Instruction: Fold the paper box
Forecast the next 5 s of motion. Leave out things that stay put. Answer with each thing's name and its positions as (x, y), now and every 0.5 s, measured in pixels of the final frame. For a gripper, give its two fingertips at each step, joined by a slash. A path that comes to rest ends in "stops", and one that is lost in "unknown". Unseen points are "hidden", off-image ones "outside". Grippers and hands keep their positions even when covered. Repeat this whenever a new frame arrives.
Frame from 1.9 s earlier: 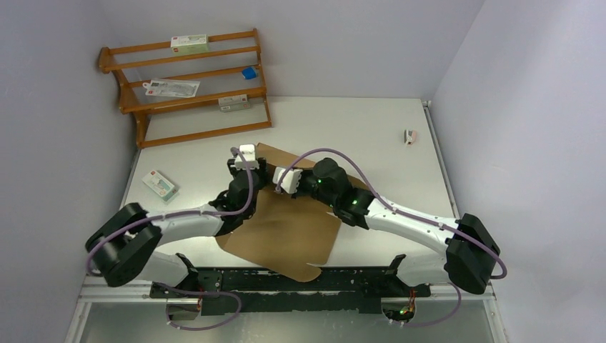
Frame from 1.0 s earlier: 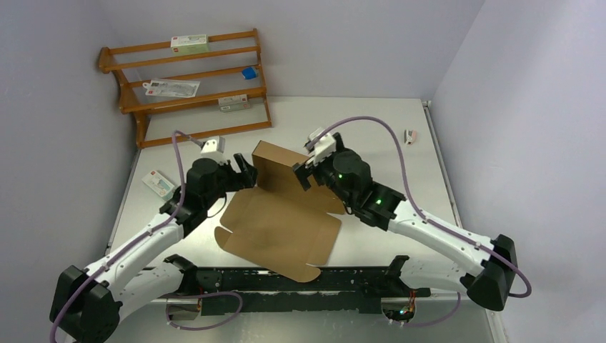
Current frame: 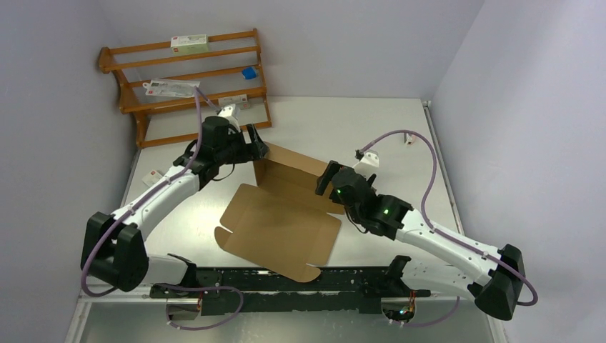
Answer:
robot's left gripper: (247, 151)/(268, 148) (254, 151)/(272, 149) (250, 155)/(269, 153) (233, 161)/(255, 159) (217, 160)/(243, 158) (216, 153)/(242, 153) (224, 158)/(248, 159) (228, 159)/(250, 161) (224, 158)/(246, 159) stops
robot's right gripper: (320, 178)/(345, 185) (326, 165)/(348, 177) (317, 163)/(332, 171) (303, 147)/(319, 153) (318, 158)/(340, 161) (320, 183)/(339, 186) (311, 182)/(326, 183) (297, 185)/(311, 182) (298, 185)/(317, 177) (312, 168)/(337, 157) (323, 157)/(344, 142)

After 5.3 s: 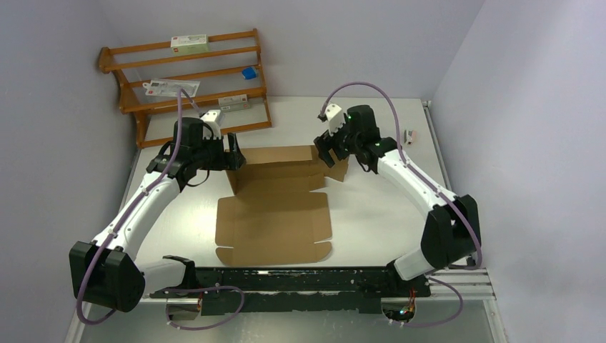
brown cardboard box: (277, 202) (275, 202) (273, 201) (269, 198) (268, 197) (265, 197) (263, 196) (260, 195) stops
robot's left gripper: (223, 159)/(244, 160) (224, 159)/(245, 160) (222, 157)/(243, 158) (225, 149)/(247, 154) (268, 190)/(289, 201) (289, 193)/(309, 203) (291, 192)/(309, 199) (294, 190)/(303, 191) stops
robot's right gripper: (320, 155)/(336, 140) (320, 160)/(325, 155) (321, 160)/(323, 159) (322, 162)/(324, 161) (322, 163)/(323, 162) (318, 165)/(320, 164) (316, 167)/(318, 165) (313, 168)/(314, 167) (311, 169)/(313, 168) (300, 166)/(308, 166) (295, 173)/(307, 169)

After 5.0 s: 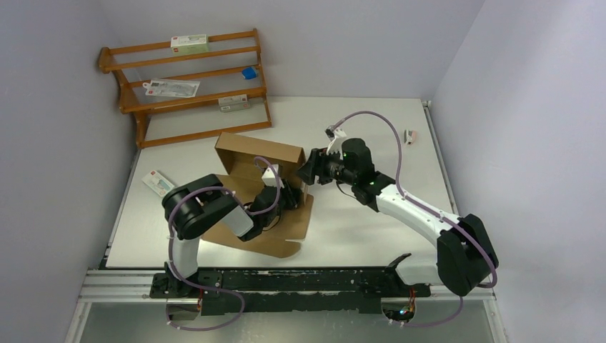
brown cardboard box: (257, 192) (250, 191) (249, 191) (251, 191) (251, 193) (253, 198) (259, 207) (261, 209) (263, 208) (265, 206) (267, 204)
robot's left gripper: (297, 190)/(302, 190) (285, 185)/(294, 185) (272, 190)/(278, 189) (275, 190)/(281, 189) (275, 192)/(280, 191) (277, 195)/(282, 194) (282, 200)/(288, 199) (279, 202)/(289, 201) (259, 159)/(281, 159) (246, 117)/(272, 118) (263, 132)/(284, 136)
robot's right gripper: (294, 173)/(307, 169) (292, 174)/(305, 168) (289, 179)/(299, 171) (285, 181)/(293, 170) (284, 184)/(294, 172) (282, 182)/(299, 170) (289, 175)/(302, 170) (296, 173)/(304, 171) stops

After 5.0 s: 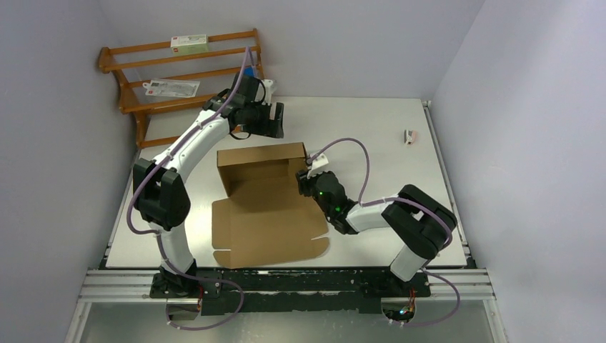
robot's left gripper: (262, 132)/(284, 136) (276, 144)/(293, 147) (282, 151)/(296, 152) (275, 149)/(288, 147) (279, 150)/(291, 148) (283, 150)/(293, 148) (285, 150)/(295, 148) (287, 152)/(296, 150) (281, 153)/(293, 152) (257, 136)/(276, 140) (261, 137)/(285, 153)
robot's right gripper: (296, 173)/(306, 170) (297, 169)/(304, 166) (299, 165)/(304, 163) (301, 163)/(302, 163) (297, 160)/(302, 159) (299, 157)/(301, 156) (303, 157)/(306, 156) (306, 158)/(309, 158) (306, 161)/(311, 161) (304, 165)/(326, 162) (325, 171)/(353, 170)

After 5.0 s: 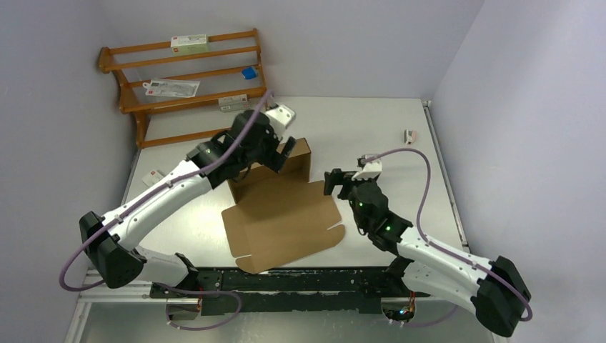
brown cardboard box: (276, 204) (276, 204) (276, 204) (276, 204) (281, 197) (273, 178) (271, 179) (273, 188) stops
robot's left gripper: (262, 138)/(286, 155) (278, 155)/(293, 175) (273, 151)/(283, 165) (276, 155)/(279, 162) (274, 147)/(274, 148) (250, 132)/(250, 132) (233, 166)/(234, 166) (239, 187)/(247, 184) (221, 162)/(244, 161) (209, 157)/(235, 158) (199, 152)/(227, 153)
robot's right gripper: (327, 171)/(354, 171) (347, 176)/(374, 180) (347, 178)/(374, 183) (349, 177)/(375, 181) (349, 176)/(375, 180) (346, 156)/(374, 154) (337, 163)/(365, 156) (330, 170)/(357, 160) (307, 156)/(334, 145) (274, 152)/(303, 141) (284, 155)/(296, 148)

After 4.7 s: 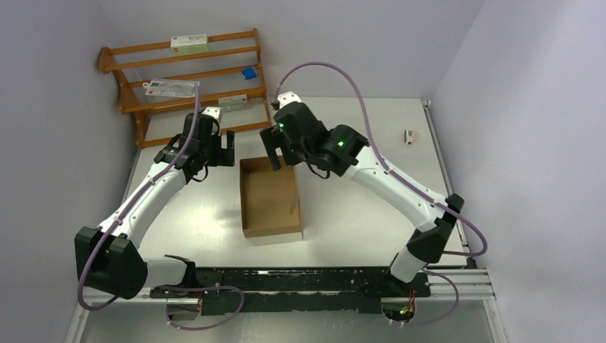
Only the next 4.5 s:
brown cardboard box: (275, 190) (276, 190) (292, 175) (288, 169) stops
robot's left gripper: (204, 155)/(231, 156) (198, 151)/(226, 152) (198, 149)/(227, 151) (196, 151)/(226, 153) (200, 150)/(229, 154) (201, 150)/(230, 154) (203, 149)/(231, 154) (206, 150)/(234, 155) (208, 139)/(236, 143) (208, 135)/(231, 139)
robot's right gripper: (272, 157)/(299, 146) (289, 150)/(292, 149) (295, 136)/(295, 136) (293, 126)/(293, 126) (287, 133)/(290, 120) (300, 132)/(316, 106) (314, 137)/(336, 117) (327, 146)/(352, 129) (331, 149)/(356, 134) (330, 153)/(351, 139)

